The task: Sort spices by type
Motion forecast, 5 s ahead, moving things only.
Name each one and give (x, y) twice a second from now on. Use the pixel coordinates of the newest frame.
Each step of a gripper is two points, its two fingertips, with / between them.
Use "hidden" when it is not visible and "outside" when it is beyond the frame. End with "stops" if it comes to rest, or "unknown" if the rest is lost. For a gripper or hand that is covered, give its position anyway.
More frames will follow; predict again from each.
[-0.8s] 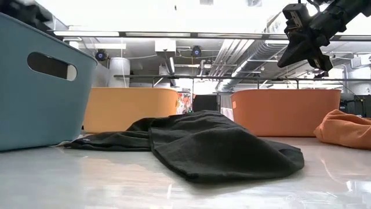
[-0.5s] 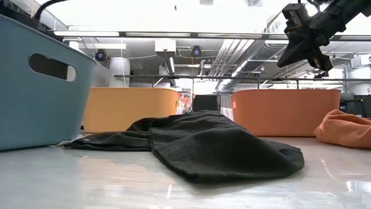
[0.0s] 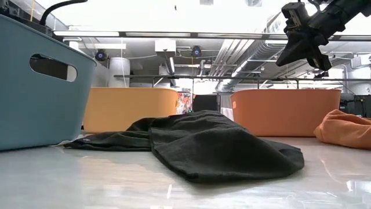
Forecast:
robot's left gripper: (4, 99)/outside outside (8, 78)/outside (128, 25)/(128, 24) (130, 28)/(130, 28) (104, 38)/(104, 38) (100, 56)/(100, 56) (100, 57)/(100, 57) (100, 57)/(100, 57) (98, 48)/(98, 48) (98, 47)/(98, 47)
robot's right gripper: (277, 66)/(277, 66) (277, 66)/(277, 66) (277, 63)/(277, 63) (279, 50)/(279, 50) (275, 38)/(275, 38) (273, 35)/(273, 35) (289, 32)/(289, 32) (274, 29)/(274, 29) (279, 71)/(279, 71) (290, 83)/(290, 83) (294, 44)/(294, 44)

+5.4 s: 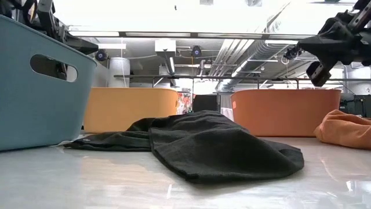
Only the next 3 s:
robot's left gripper: (98, 49)/(98, 49) (98, 49)/(98, 49) (87, 46)/(87, 46) stops

